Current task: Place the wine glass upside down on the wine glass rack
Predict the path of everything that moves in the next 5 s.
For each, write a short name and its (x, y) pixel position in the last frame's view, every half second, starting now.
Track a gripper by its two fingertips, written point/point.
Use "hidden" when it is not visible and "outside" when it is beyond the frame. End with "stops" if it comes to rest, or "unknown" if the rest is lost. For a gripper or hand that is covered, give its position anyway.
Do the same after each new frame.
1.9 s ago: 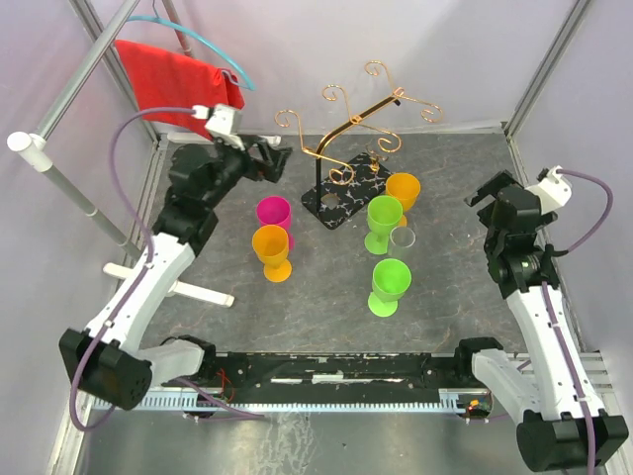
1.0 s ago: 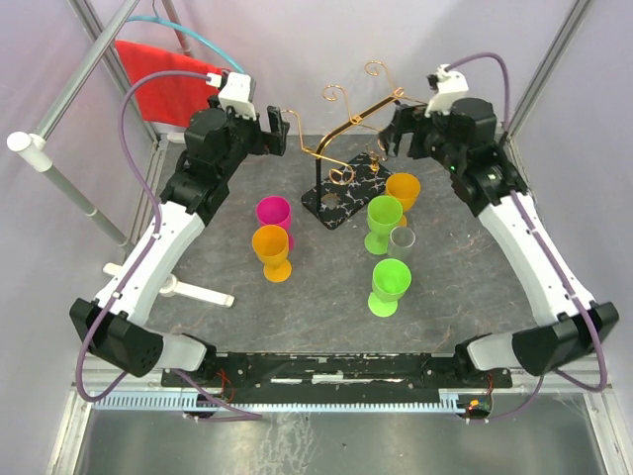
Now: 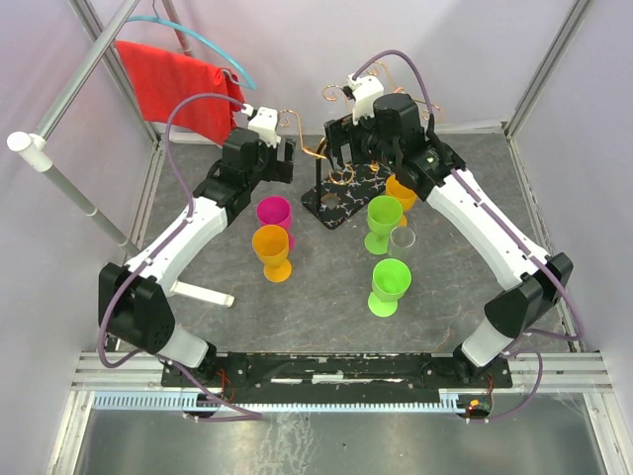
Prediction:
gold wine glass rack with black base: (352, 153) (352, 153) (356, 154) (361, 155) (364, 156) (366, 156) (366, 156) (366, 156) (366, 156) (361, 161) (354, 170)
robot's left gripper: (258, 154)/(291, 161) (267, 151)/(299, 160) (267, 164)/(298, 173) (271, 165)/(302, 174) (259, 175)/(291, 185) (249, 172)/(283, 181) (245, 175)/(279, 184) (246, 178)/(280, 188) (247, 180)/(280, 189) stops
robot's right gripper: (326, 152)/(359, 136) (328, 174)/(360, 155) (343, 189)/(375, 170) (374, 187)/(409, 171) (390, 191)/(426, 176) (369, 146)/(407, 133) (354, 118)/(390, 112) (351, 126)/(385, 119) (357, 126)/(389, 118) (348, 133)/(377, 120) (339, 156)/(365, 137)

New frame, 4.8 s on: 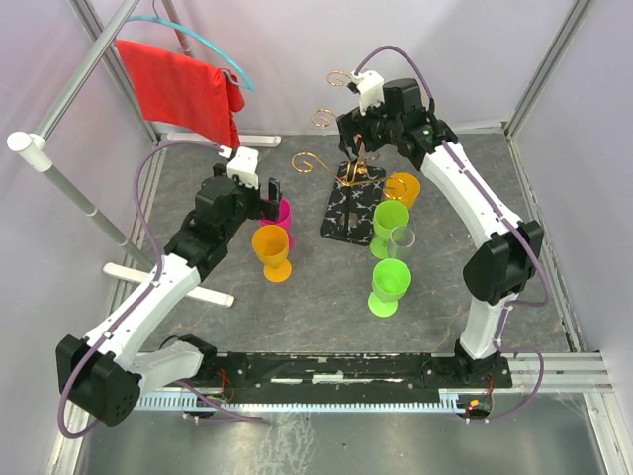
gold wine glass rack with black base: (355, 165) (351, 182) (348, 193) stops
orange wine glass: (402, 197) (402, 197) (402, 197) (402, 197) (402, 197) (402, 197) (402, 197) (403, 197) (408, 199) (434, 178) (437, 123)
robot's left gripper: (245, 184)/(279, 193) (239, 185)/(274, 193) (232, 186)/(267, 193) (223, 168)/(261, 173) (234, 159)/(271, 159) (249, 153)/(284, 155) (250, 146)/(285, 149) (243, 148)/(279, 151) (242, 154)/(277, 156) (233, 142)/(270, 139) (247, 135)/(281, 131)
robot's right gripper: (340, 148)/(367, 130) (333, 174)/(357, 152) (332, 185)/(357, 161) (351, 176)/(382, 155) (395, 152)/(434, 138) (431, 142)/(465, 144) (411, 167)/(437, 169) (406, 182)/(431, 183) (420, 195)/(422, 195) (457, 176)/(457, 176) (486, 100)/(486, 100)

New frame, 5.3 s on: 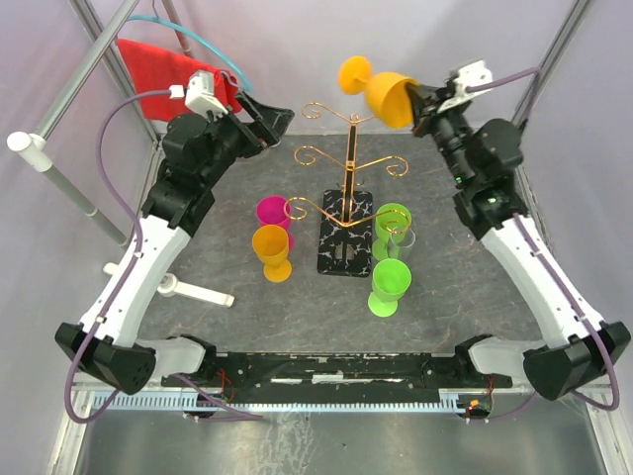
orange wine glass: (381, 94) (320, 109) (287, 128) (280, 137) (275, 145) (274, 152) (274, 143) (258, 123) (260, 135) (276, 144) (293, 145)
robot's left gripper: (265, 125)/(290, 112) (276, 126)/(284, 104) (275, 129)/(276, 108) (263, 129)/(262, 111) (263, 131)/(263, 114) (264, 129)/(264, 120) (260, 113)/(260, 113) (239, 82)/(239, 82) (262, 107)/(262, 107) (281, 118)/(281, 118) (312, 124)/(312, 124)
robot's right gripper: (410, 82)/(410, 82) (349, 89)/(349, 89) (307, 116)/(307, 116) (298, 131)/(298, 131) (295, 135)/(295, 135) (293, 143)/(293, 143) (293, 146)/(300, 140) (314, 153)/(349, 127) (380, 175)/(422, 151) (395, 197)/(436, 172) (396, 202)/(436, 176)

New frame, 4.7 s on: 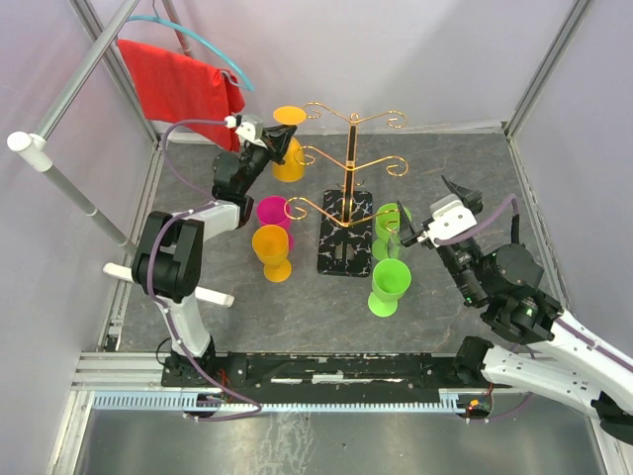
orange wine glass: (288, 147) (297, 143) (307, 139) (315, 135) (305, 138) (312, 142) (309, 144) (302, 147) (296, 150) stops
robot's left gripper: (295, 125)/(295, 125) (317, 125)/(317, 125) (326, 119)/(326, 119) (319, 113)/(319, 113) (307, 116)/(307, 116) (319, 122)/(321, 123) (306, 120)/(321, 128) (292, 124)/(310, 134) (277, 132)/(297, 141) (250, 136)/(274, 144) (221, 149)/(249, 154)
robot's right gripper: (396, 200)/(437, 175) (396, 202)/(436, 176) (395, 202)/(436, 176) (394, 202)/(435, 176) (388, 203)/(428, 176) (385, 202)/(425, 176) (382, 197)/(423, 173) (382, 193)/(422, 171) (383, 193)/(424, 173) (388, 189)/(428, 172) (406, 174)/(447, 165)

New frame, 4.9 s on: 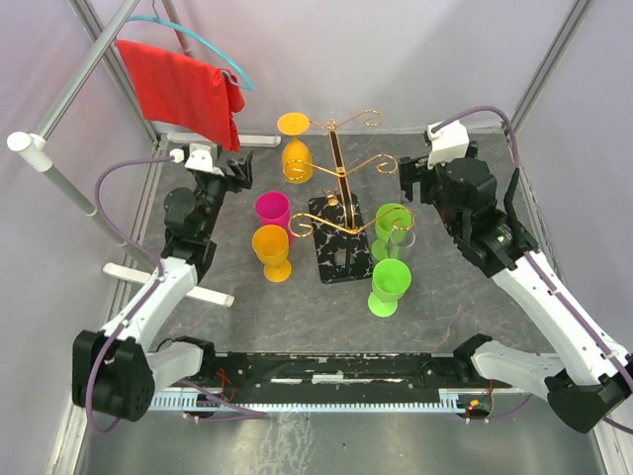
pink wine glass: (274, 217) (274, 217) (274, 217) (273, 218) (263, 205) (238, 174) (237, 151) (260, 139) (279, 141) (297, 144) (303, 145)
robot's left gripper: (222, 145)/(250, 149) (231, 179)/(258, 183) (238, 198)/(263, 201) (253, 206)/(259, 207) (248, 199)/(248, 199) (205, 157)/(205, 157) (207, 140)/(207, 140) (242, 137)/(242, 137) (263, 148)/(263, 148) (272, 151)/(272, 151) (283, 158)/(283, 158)
robot's right gripper: (405, 172)/(446, 162) (408, 183)/(448, 173) (412, 185)/(453, 176) (414, 187)/(454, 179) (413, 187)/(453, 179) (383, 181)/(417, 174) (358, 140)/(384, 141) (325, 117)/(338, 128) (322, 105)/(328, 118) (312, 110)/(316, 125) (307, 112)/(308, 123)

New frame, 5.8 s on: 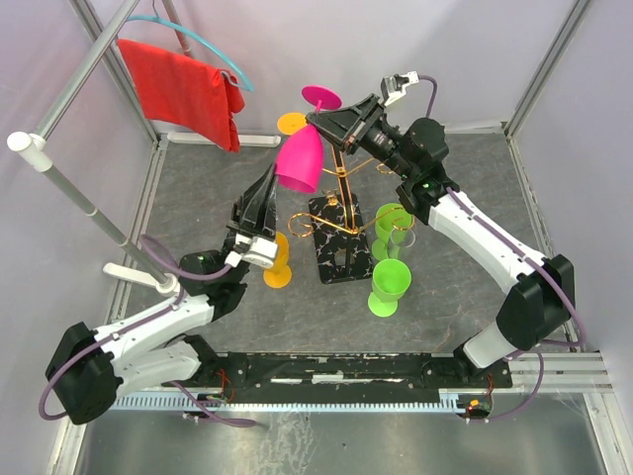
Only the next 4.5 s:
pink wine glass: (305, 145) (320, 138) (390, 105) (423, 130) (404, 147) (385, 153) (376, 149) (370, 144) (364, 139) (366, 134)
robot's left gripper: (277, 164)/(279, 164) (259, 179)/(278, 187) (253, 183)/(277, 195) (253, 182)/(279, 194) (256, 183)/(282, 194) (254, 186)/(280, 197) (254, 188)/(279, 199) stops
robot's right gripper: (307, 118)/(308, 119) (326, 106)/(327, 107) (395, 70)/(398, 70) (429, 110)/(432, 110) (404, 134)/(407, 133) (382, 139)/(384, 137) (374, 136)/(376, 134) (358, 131)/(360, 129) (355, 126)/(357, 124) (364, 119)/(367, 118)

